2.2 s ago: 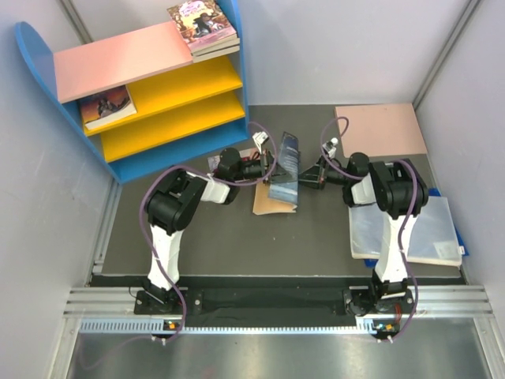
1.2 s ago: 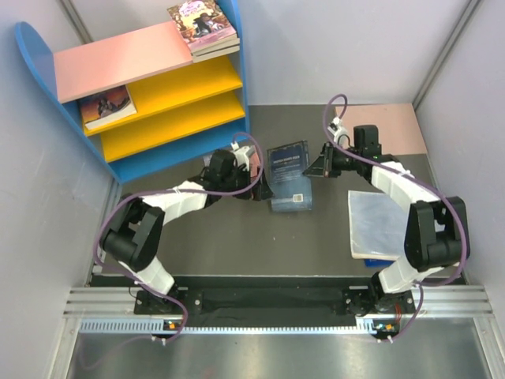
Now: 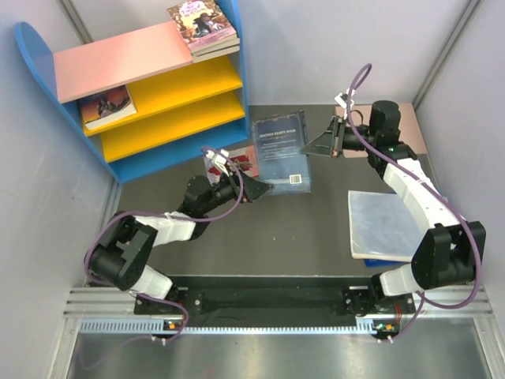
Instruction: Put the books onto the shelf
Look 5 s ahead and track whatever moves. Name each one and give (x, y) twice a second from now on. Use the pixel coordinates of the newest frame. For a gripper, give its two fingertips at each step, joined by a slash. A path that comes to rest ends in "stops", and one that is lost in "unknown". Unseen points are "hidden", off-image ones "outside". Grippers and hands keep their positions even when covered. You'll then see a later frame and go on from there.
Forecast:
dark blue paperback book: (282, 153) (281, 153) (283, 153) (280, 128) (259, 85) (218, 40) (174, 22) (139, 26) (139, 39) (148, 38) (148, 39)
robot's left gripper: (263, 184)/(273, 185) (267, 179)/(273, 179) (276, 168)/(277, 168) (269, 151)/(272, 151) (252, 98)/(255, 99) (202, 47)/(204, 45) (141, 14)/(140, 11) (132, 39)/(130, 36) (131, 54)/(130, 50) (143, 51)/(142, 47) (147, 47)/(140, 25)
robot's right gripper: (301, 150)/(301, 150) (300, 148)/(300, 148) (304, 150)/(304, 150) (303, 146)/(305, 146) (301, 163)/(309, 161) (290, 184)/(301, 180) (282, 210)/(293, 205) (279, 213)/(290, 207) stops

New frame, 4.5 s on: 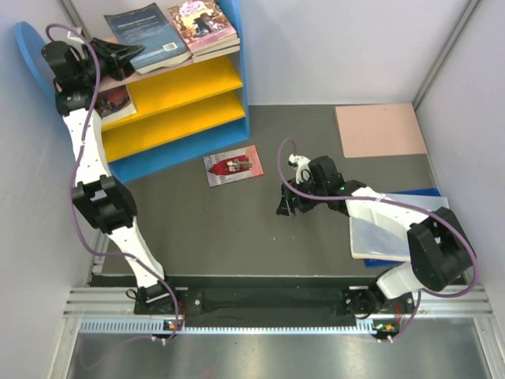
dark blue paperback book: (148, 38) (148, 39) (148, 40) (147, 43) (152, 44) (157, 43) stops
robot's left gripper: (145, 51)/(144, 47) (146, 45)/(139, 21) (147, 48)/(145, 25) (128, 59)/(140, 39) (145, 58)/(163, 42) (132, 62)/(154, 46) (112, 81)/(142, 68) (179, 161)/(204, 156) (195, 186)/(218, 183) (203, 178)/(221, 176) (210, 176)/(220, 175)
robot's right gripper: (278, 212)/(290, 206) (279, 214)/(291, 208) (279, 215)/(291, 209) (279, 215)/(291, 210) (279, 215)/(291, 210) (280, 219)/(292, 213) (279, 217)/(291, 212) (262, 193)/(275, 189) (263, 170)/(275, 169) (258, 161)/(268, 162) (251, 161)/(261, 162)

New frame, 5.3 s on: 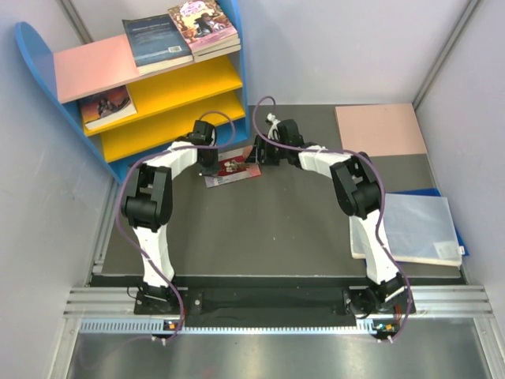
thin red illustrated book: (231, 167) (231, 166) (228, 176) (231, 191) (246, 185) (229, 184) (230, 181) (230, 160) (240, 153) (249, 163) (253, 177)
robot's left gripper: (216, 176)/(216, 176) (216, 177)/(216, 177) (212, 182)/(221, 180) (207, 189)/(230, 183) (209, 205)/(228, 194) (215, 211)/(228, 196) (223, 189)/(223, 189) (222, 164)/(222, 164) (230, 154)/(230, 154) (239, 163)/(239, 163) (240, 174)/(240, 174)
robot's right gripper: (245, 164)/(255, 164) (245, 168)/(251, 168) (241, 186)/(241, 186) (247, 202)/(247, 202) (259, 197)/(259, 197) (242, 198)/(242, 198) (243, 200)/(243, 200) (236, 206)/(246, 205) (263, 200)/(270, 197) (267, 200)/(269, 204) (269, 192)/(269, 195)

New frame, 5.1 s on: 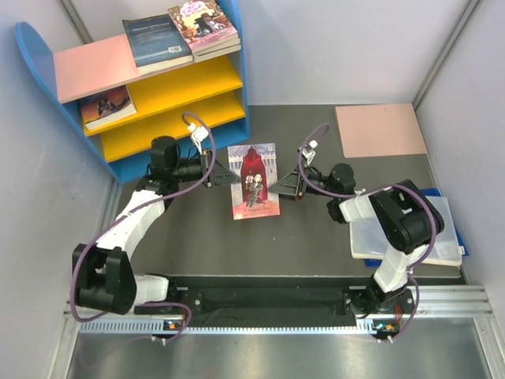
thin red illustrated book: (253, 181) (256, 193) (256, 188) (250, 170) (250, 161) (246, 144) (228, 97) (195, 25) (192, 5) stops
robot's left gripper: (241, 179)/(241, 179) (243, 190)/(243, 190) (247, 191)/(248, 191) (242, 191)/(246, 192) (242, 193)/(245, 193) (243, 192)/(243, 192) (228, 134)/(229, 134) (199, 58)/(199, 58) (199, 31)/(199, 31) (208, 30)/(208, 30) (209, 30)/(209, 29)
robot's right gripper: (268, 188)/(268, 191) (262, 185)/(262, 186) (257, 181)/(257, 181) (250, 158)/(250, 158) (252, 152)/(252, 152) (254, 151)/(253, 151) (267, 166)/(264, 166) (269, 178)/(278, 170) (276, 195)/(288, 187) (278, 200)/(291, 192) (279, 202)/(291, 194)

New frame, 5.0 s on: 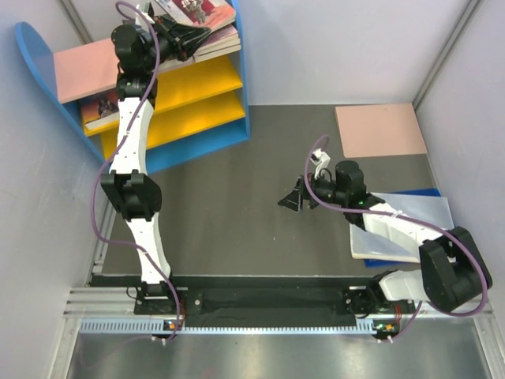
thin red illustrated book: (196, 4) (193, 11) (190, 14) (194, 17) (202, 20) (203, 24) (202, 29) stops
robot's left gripper: (209, 30)/(209, 29) (208, 36)/(208, 36) (195, 40)/(195, 40) (201, 41)/(201, 40) (207, 42)/(197, 18) (209, 47)/(198, 24) (208, 58)/(203, 37) (211, 70)/(211, 52) (208, 91)/(211, 82) (207, 83)/(207, 83) (204, 57)/(204, 57)
robot's right gripper: (279, 202)/(291, 195) (278, 203)/(291, 195) (276, 205)/(288, 197) (273, 208)/(285, 200) stops

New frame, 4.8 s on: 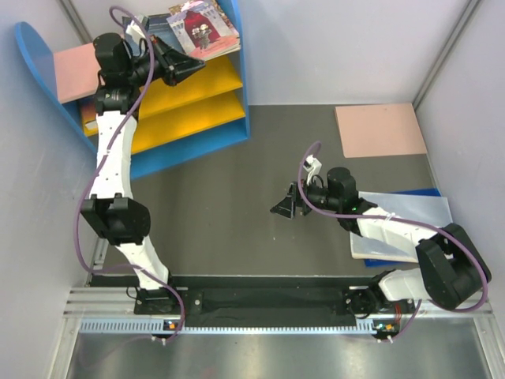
thin red illustrated book: (202, 31) (206, 35) (208, 35) (208, 35) (208, 35) (208, 34) (207, 29) (205, 23) (204, 20) stops
robot's left gripper: (203, 62)/(203, 62) (205, 56)/(205, 56) (200, 42)/(200, 42) (214, 67)/(214, 67) (217, 77)/(217, 77) (219, 75)/(219, 75) (225, 66)/(225, 66) (224, 53)/(224, 53) (227, 54)/(227, 54) (231, 54)/(231, 54) (212, 62)/(212, 62)

